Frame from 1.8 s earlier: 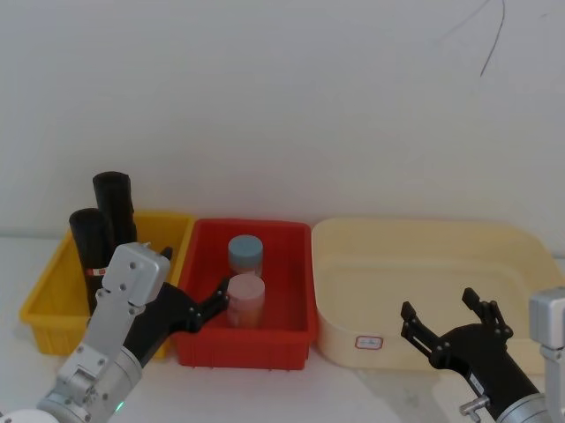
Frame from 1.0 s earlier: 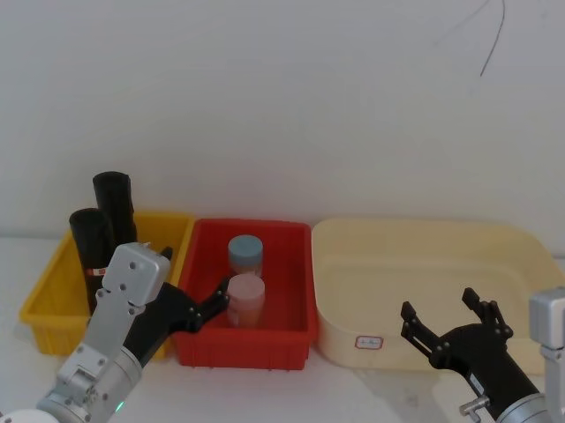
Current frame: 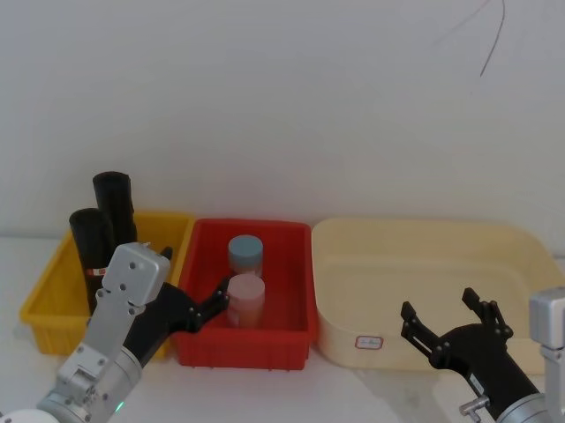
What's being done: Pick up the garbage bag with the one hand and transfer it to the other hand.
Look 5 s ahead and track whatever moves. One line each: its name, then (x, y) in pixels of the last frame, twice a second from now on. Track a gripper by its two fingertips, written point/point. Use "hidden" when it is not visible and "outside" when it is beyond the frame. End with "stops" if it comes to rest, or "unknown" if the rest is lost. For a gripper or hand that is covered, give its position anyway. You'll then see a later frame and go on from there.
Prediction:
robot's left gripper: (174, 251)/(229, 281) (174, 251)/(229, 281) (175, 246)/(229, 277) (172, 239)/(230, 266) (122, 248)/(183, 270) (68, 270)/(131, 286) (49, 279)/(111, 295) (42, 276)/(101, 293) (51, 268)/(106, 287) (57, 267)/(110, 286) (58, 267)/(110, 286)

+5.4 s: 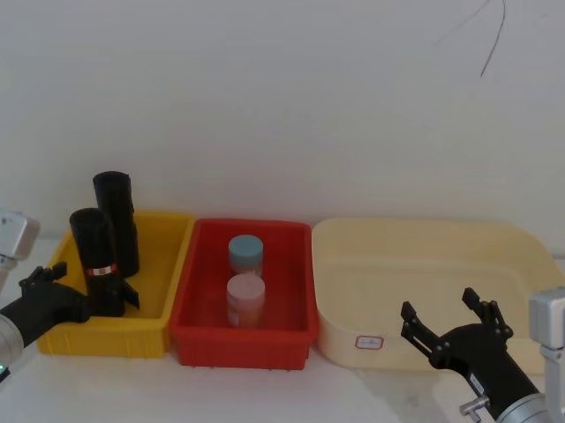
robot's left gripper: (69, 265)/(119, 284) (71, 262)/(120, 280) (77, 260)/(124, 278) (83, 256)/(129, 275) (90, 248)/(135, 267) (91, 248)/(136, 267) (84, 260)/(130, 278) (81, 264)/(128, 282) (81, 257)/(128, 276) (86, 246)/(132, 264) (95, 244)/(128, 258)

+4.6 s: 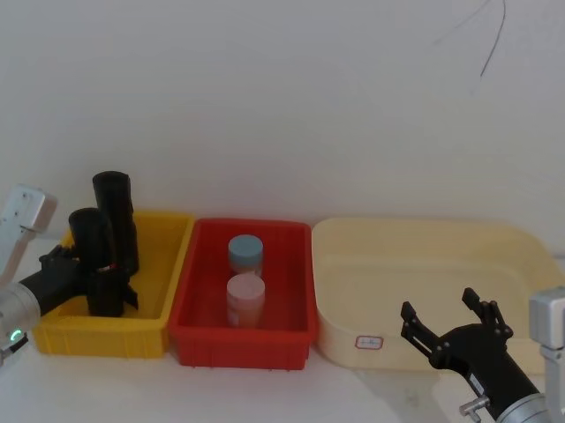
robot's left gripper: (87, 245)/(133, 263) (97, 244)/(127, 256) (101, 245)/(123, 254) stops
robot's right gripper: (405, 306)/(464, 291) (405, 306)/(464, 291) (396, 302)/(454, 284) (341, 285)/(394, 255) (265, 261)/(309, 220) (222, 264)/(260, 223) (211, 275)/(247, 239) (216, 285)/(251, 250) (226, 297)/(259, 262) (228, 302)/(260, 268) (225, 309)/(257, 276)

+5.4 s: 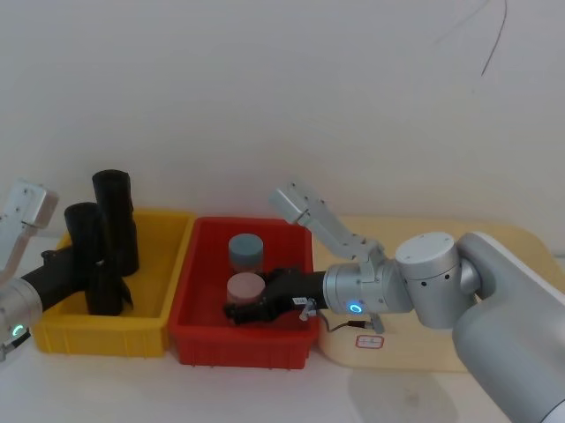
black garbage bag roll: (95, 259) (95, 259) (95, 259) (87, 217) (79, 175) (87, 150) (104, 135) (118, 129) (128, 136) (139, 139) (165, 142)
pink-lidded jar: (245, 301) (245, 300) (245, 290) (284, 255) (323, 219) (362, 219) (401, 242) (419, 260) (405, 270) (400, 274) (401, 274)
robot's left gripper: (101, 245)/(122, 254) (101, 245)/(122, 254) (101, 245)/(122, 254) (97, 228)/(119, 237) (83, 168)/(107, 178) (85, 107)/(109, 118) (111, 97)/(132, 109) (140, 113)/(157, 127) (149, 119)/(163, 134) (154, 120)/(168, 134) (185, 125)/(196, 139)
robot's right gripper: (224, 310)/(253, 279) (228, 307)/(248, 285) (228, 294)/(249, 272) (243, 243)/(268, 221) (298, 204)/(330, 185) (358, 211)/(393, 198) (400, 244)/(436, 234) (406, 251)/(443, 240) (401, 254)/(452, 238) (399, 254)/(450, 237) (373, 245)/(423, 223)

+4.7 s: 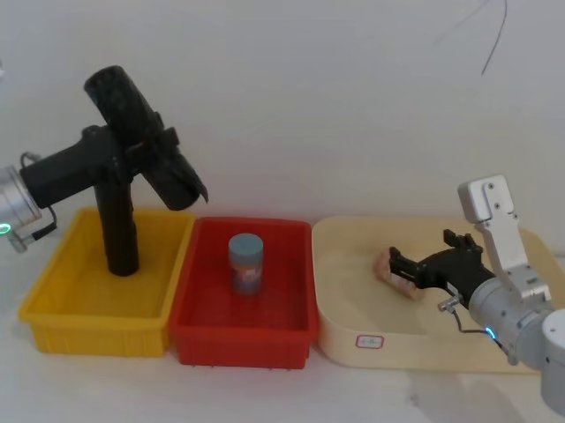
black garbage bag roll: (144, 138) (179, 145) (188, 159) (186, 183) (186, 196) (191, 194) (195, 189) (196, 186) (200, 187) (209, 191) (213, 192)
robot's left gripper: (164, 120)/(177, 135) (203, 130)/(211, 144) (209, 145)/(218, 159) (208, 174)/(217, 194) (207, 186)/(215, 207) (212, 180)/(221, 201) (216, 174)/(226, 194) (217, 172)/(227, 192) (219, 172)/(228, 192) (231, 178)/(239, 198) (234, 180)/(242, 200)
robot's right gripper: (391, 251)/(442, 233) (358, 237)/(407, 213) (323, 211)/(370, 182) (314, 203)/(358, 173) (285, 197)/(327, 165) (256, 192)/(297, 160) (241, 190)/(283, 157) (229, 188)/(272, 154) (230, 185)/(274, 152) (230, 183)/(273, 150) (225, 182)/(267, 146)

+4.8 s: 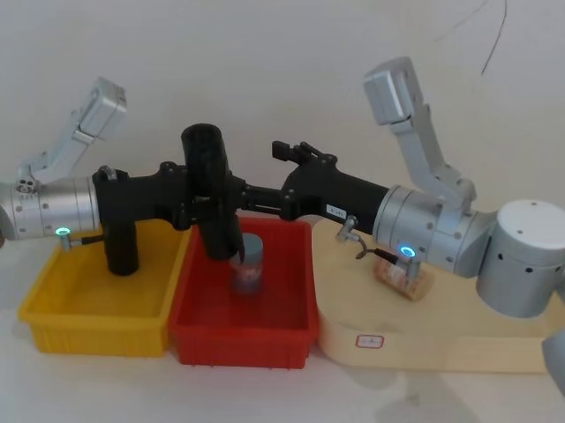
robot's right gripper: (228, 182)/(271, 147) (217, 181)/(258, 145) (207, 178)/(248, 143) (197, 175)/(237, 140) (186, 174)/(227, 140) (177, 170)/(218, 137) (168, 169)/(209, 136) (160, 169)/(201, 136) (159, 167)/(194, 137) (164, 161)/(187, 142) (164, 161)/(185, 143)

